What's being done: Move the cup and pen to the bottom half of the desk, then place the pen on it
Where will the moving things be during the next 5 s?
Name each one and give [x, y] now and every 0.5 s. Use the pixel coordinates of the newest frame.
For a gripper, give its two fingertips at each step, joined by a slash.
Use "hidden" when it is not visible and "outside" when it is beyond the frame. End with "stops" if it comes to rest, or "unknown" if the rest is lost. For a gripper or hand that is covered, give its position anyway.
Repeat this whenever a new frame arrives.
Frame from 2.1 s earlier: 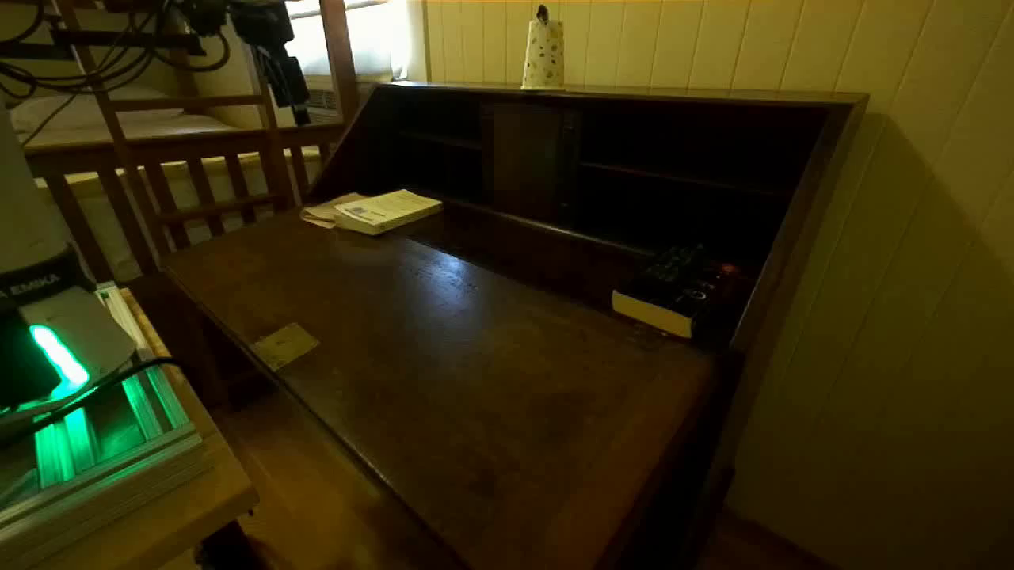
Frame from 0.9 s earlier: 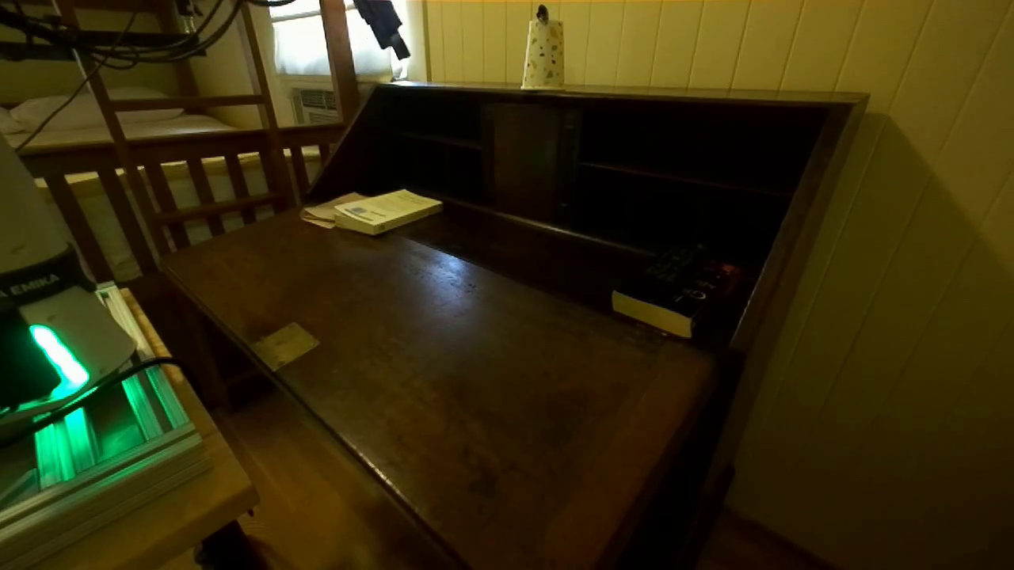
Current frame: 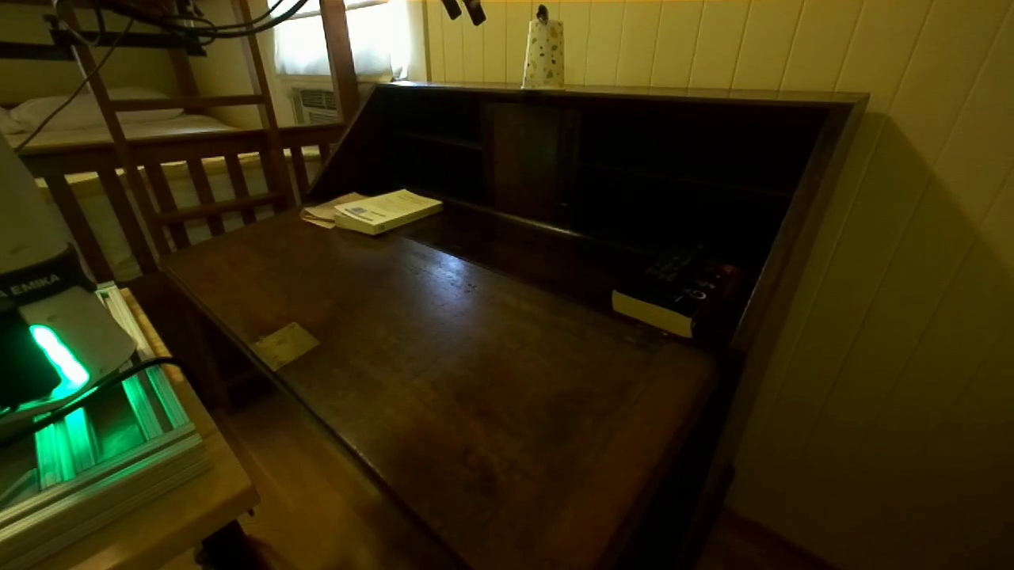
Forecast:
gripper: [481, 21]/[459, 16] [483, 20]/[461, 15] outside outside outside outside outside outside outside outside outside/[524, 3]

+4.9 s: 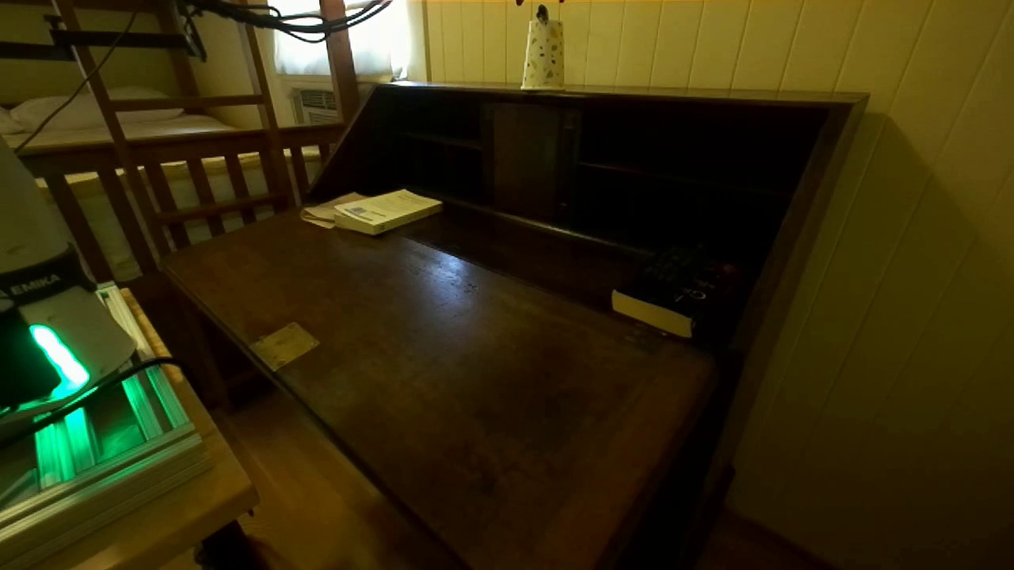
dark marker pen: [542, 14] [542, 14] [542, 14] [538, 14] hidden hidden [594, 9] [613, 61] [618, 58] [622, 69] [623, 85]
gripper: outside/[524, 2] [564, 0]/[522, 4] [554, 13]/[528, 14] [548, 18]/[538, 18] [548, 7]/[538, 8] outside [603, 10]/[592, 10] [621, 70]/[610, 68] [626, 63]/[615, 61] [629, 75]/[618, 73] [640, 80]/[616, 76]

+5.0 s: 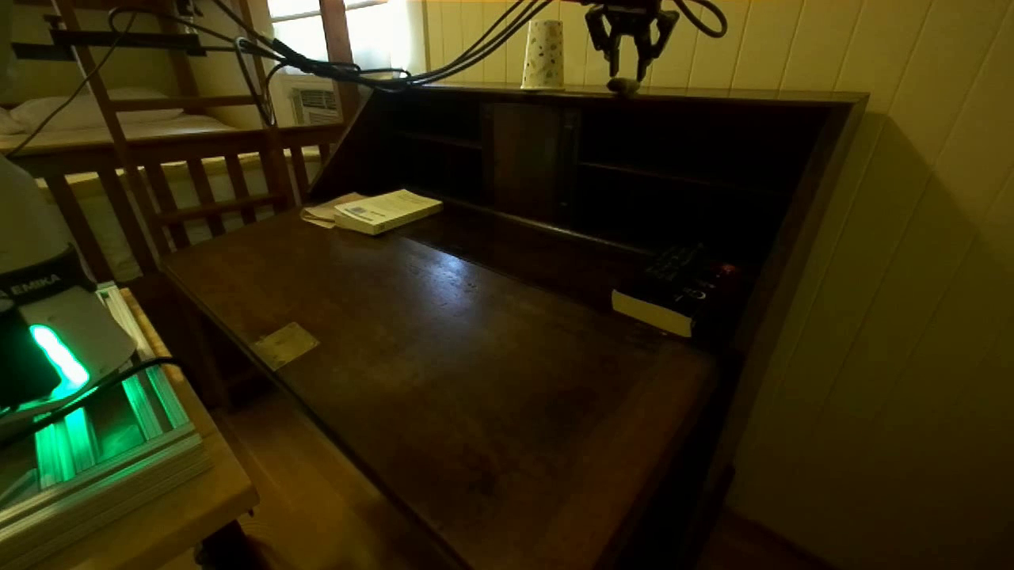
gripper: [640, 80]/[616, 76] [656, 35]/[608, 31] outside outside [580, 5]/outside [573, 15]/[532, 9] [574, 20]/[533, 14] [571, 24]/[530, 18] [563, 30]/[534, 26] [560, 29]/[534, 26] [543, 27]/[515, 24]

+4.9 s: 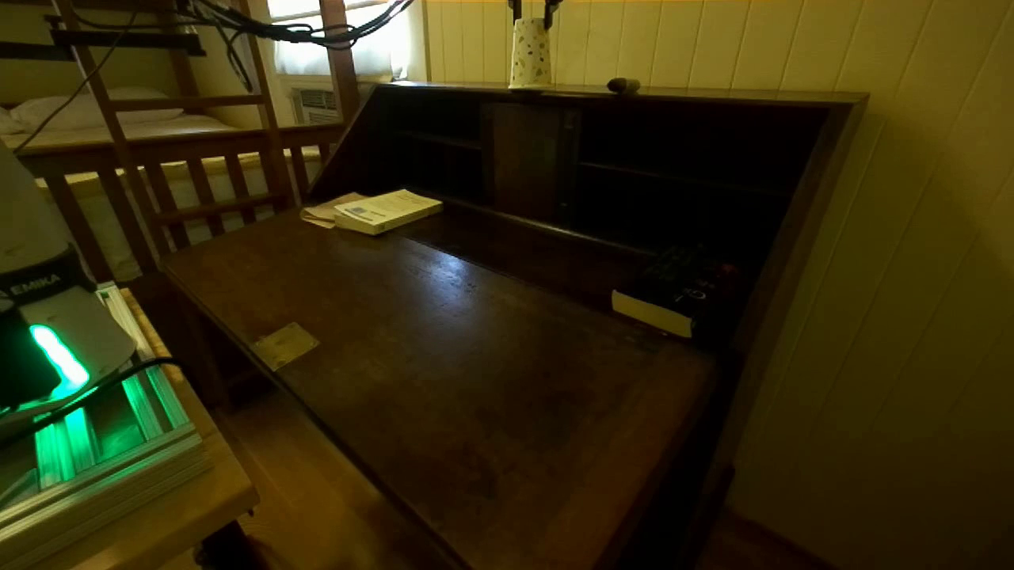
patterned paper cup: [529, 54] [510, 53] [483, 57] [466, 85] [468, 117] [475, 142] [471, 165] [466, 187] [465, 194] [465, 200] [464, 203]
gripper: [548, 28]/[521, 25] [526, 25]/[498, 24] [500, 29]/[470, 27] [482, 57]/[452, 53] [486, 91]/[458, 86] [492, 117]/[465, 111] [485, 142]/[459, 136] [482, 165]/[459, 159] [478, 170]/[456, 164] [482, 168]/[453, 160] [488, 154]/[452, 146]

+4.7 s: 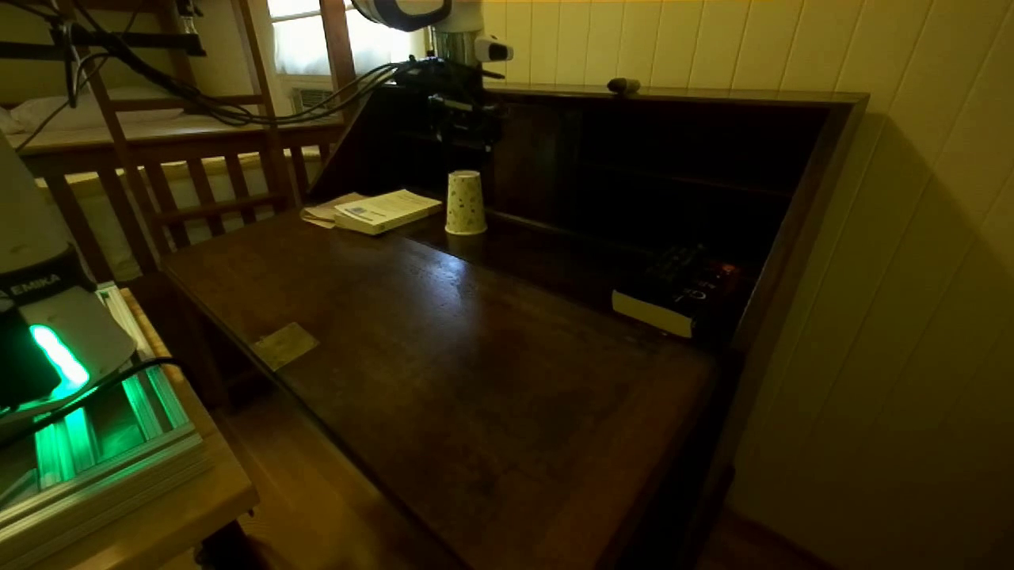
dark marker pen: [623, 85] [623, 85] [623, 85] [623, 85] [623, 85] [623, 85] [623, 85] [617, 85] [612, 85] [583, 79] [534, 71]
gripper: [486, 162]/[450, 154] [494, 134]/[457, 128] [521, 70]/[479, 74] [571, 18]/[526, 31] [611, 34]/[566, 44] [636, 45]/[592, 51] [646, 61]/[603, 65] [639, 80]/[611, 81] [618, 88]/[610, 88] [590, 83]/[582, 82] [540, 76]/[531, 75]

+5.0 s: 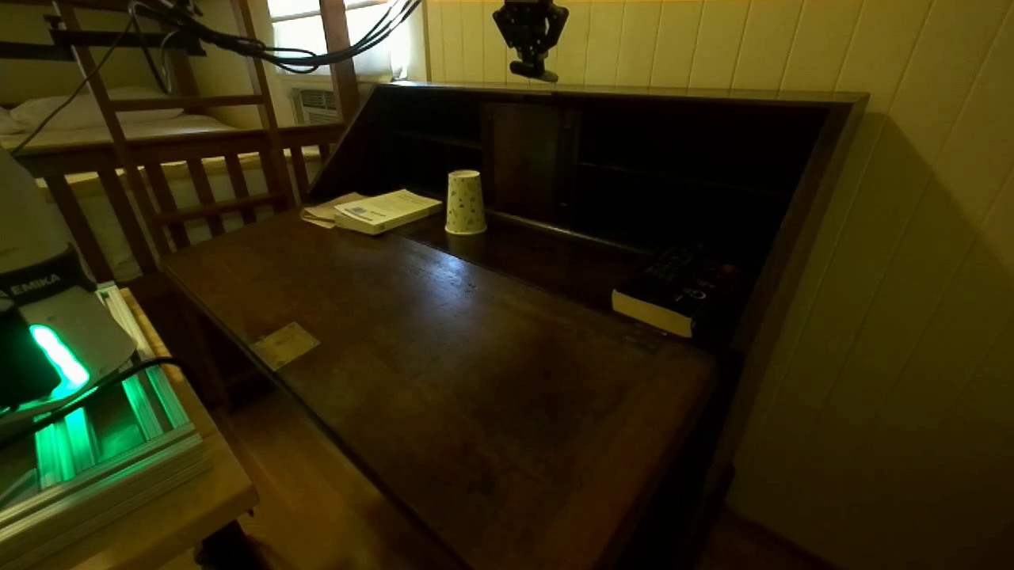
dark marker pen: [534, 71] [504, 81] [482, 89] [481, 91] [479, 96] [473, 111] [468, 126] [463, 141] [458, 156] stops
gripper: [540, 76]/[531, 75] [505, 83]/[498, 82] [487, 92]/[481, 91] [487, 93]/[482, 92] [483, 98]/[478, 98] [469, 114]/[465, 114] [472, 128]/[469, 128] [469, 147]/[466, 147] [459, 158]/[457, 157] stops

